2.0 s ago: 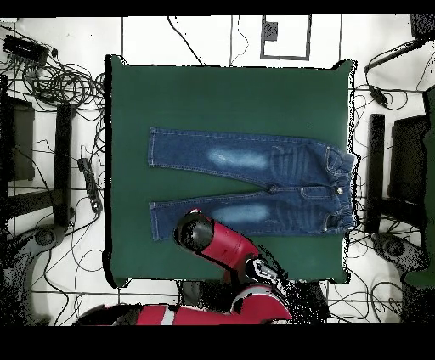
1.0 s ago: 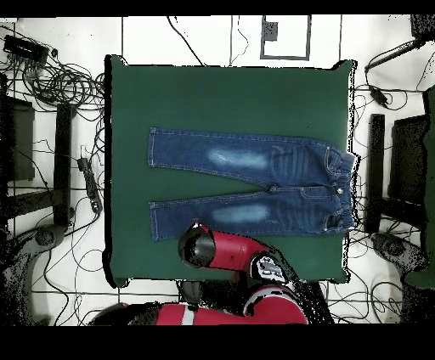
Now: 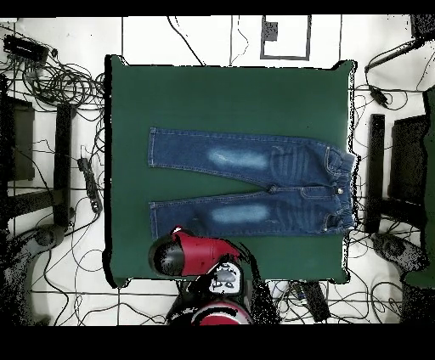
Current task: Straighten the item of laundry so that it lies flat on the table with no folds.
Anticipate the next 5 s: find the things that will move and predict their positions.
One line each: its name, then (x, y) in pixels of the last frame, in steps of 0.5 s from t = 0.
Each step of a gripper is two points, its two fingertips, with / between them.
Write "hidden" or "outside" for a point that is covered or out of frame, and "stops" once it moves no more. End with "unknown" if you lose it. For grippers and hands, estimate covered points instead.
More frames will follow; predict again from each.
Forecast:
gripper: (196, 236)/(196, 236) (199, 233)/(199, 233) (198, 232)/(198, 232) (195, 221)/(195, 221) (194, 210)/(194, 210) (196, 214)/(196, 214) stops

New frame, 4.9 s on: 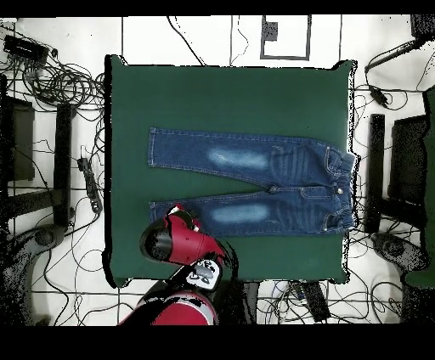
blue jeans: (257, 185) (257, 185) (257, 185) (256, 185) (247, 189) (244, 191) stops
gripper: (196, 214)/(196, 214) (195, 214)/(195, 214) (194, 215)/(194, 215) (189, 218)/(189, 218) (177, 224)/(177, 224) (172, 226)/(172, 226) (173, 226)/(173, 226) (186, 237)/(186, 237) (194, 245)/(194, 245) (189, 242)/(189, 242) (187, 228)/(187, 228)

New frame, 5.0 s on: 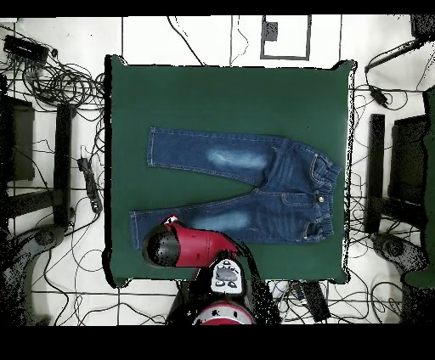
gripper: (187, 228)/(187, 228) (188, 210)/(188, 210) (189, 192)/(189, 192) (197, 173)/(197, 173) (205, 160)/(205, 160) (201, 164)/(201, 164) (200, 169)/(200, 169) (200, 169)/(200, 169) (199, 169)/(199, 169) (195, 163)/(195, 163) (194, 157)/(194, 157)

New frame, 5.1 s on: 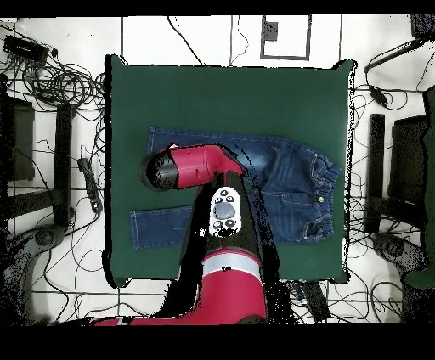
gripper: (194, 157)/(194, 157) (194, 156)/(194, 156) (194, 156)/(194, 156) (191, 149)/(191, 149) (191, 136)/(191, 136) (191, 134)/(191, 134) (193, 148)/(193, 148) (193, 147)/(193, 147) (191, 148)/(191, 148) (179, 153)/(179, 153) (166, 164)/(166, 164)

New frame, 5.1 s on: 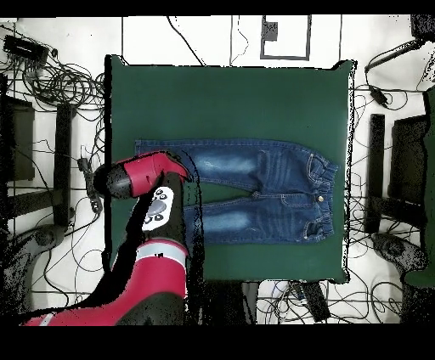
gripper: (164, 167)/(164, 167) (163, 168)/(163, 168) (162, 169)/(162, 169) (165, 171)/(165, 171) (157, 176)/(157, 176) (150, 177)/(150, 177) (152, 177)/(152, 177) (182, 175)/(182, 175) (201, 176)/(201, 176) (215, 170)/(215, 170) (245, 168)/(245, 168)

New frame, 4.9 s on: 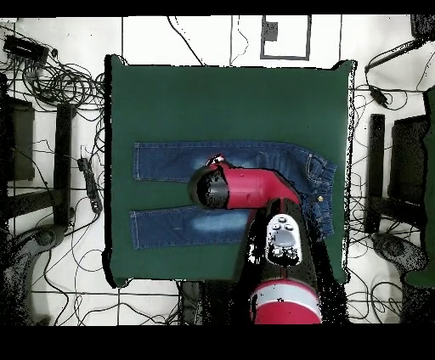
gripper: (235, 168)/(235, 168) (259, 169)/(259, 169) (253, 167)/(253, 167) (249, 160)/(249, 160) (263, 162)/(263, 162) (275, 166)/(275, 166) (271, 175)/(271, 175) (271, 176)/(271, 176) (271, 175)/(271, 175) (272, 171)/(272, 171) (273, 161)/(273, 161)

